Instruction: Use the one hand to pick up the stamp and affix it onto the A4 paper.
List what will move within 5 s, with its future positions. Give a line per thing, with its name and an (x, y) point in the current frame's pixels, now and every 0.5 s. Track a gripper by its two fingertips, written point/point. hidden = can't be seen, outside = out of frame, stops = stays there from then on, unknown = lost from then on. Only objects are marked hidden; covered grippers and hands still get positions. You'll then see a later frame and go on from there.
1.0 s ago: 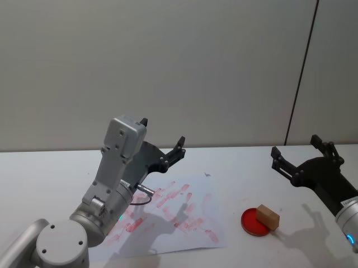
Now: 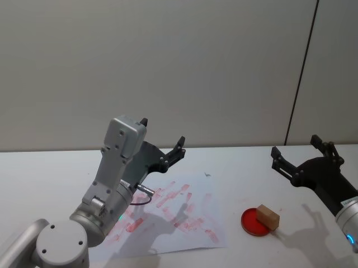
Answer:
wooden stamp: (268, 217) (268, 217) (268, 217) (268, 217) (268, 217) (268, 217) (268, 217) (271, 216) (262, 205) (234, 183) (205, 187)
robot's right gripper: (276, 152)/(313, 141) (279, 152)/(315, 141) (286, 168)/(321, 156) (278, 196)/(311, 182) (267, 210)/(299, 194) (258, 218)/(288, 201) (258, 221)/(282, 207) (264, 218)/(274, 212) (258, 207)/(264, 203) (224, 179)/(231, 175) (197, 187)/(204, 182)

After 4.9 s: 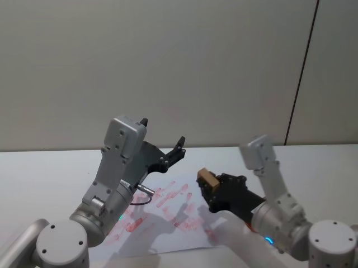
wooden stamp: (208, 182) (193, 205) (187, 215) (194, 210) (200, 184) (235, 183) (257, 193) (257, 201) (258, 208) (257, 212) (257, 212)
white paper with red marks: (158, 214) (158, 214) (158, 213) (166, 209) stops
robot's right gripper: (201, 183)/(208, 178) (188, 208)/(194, 202) (183, 218)/(189, 213) (189, 212)/(195, 208) (194, 185)/(200, 181) (234, 186)/(242, 183) (254, 195)/(261, 191) (254, 203)/(261, 200) (252, 210)/(260, 206) (244, 215)/(266, 204) (241, 218)/(270, 203)

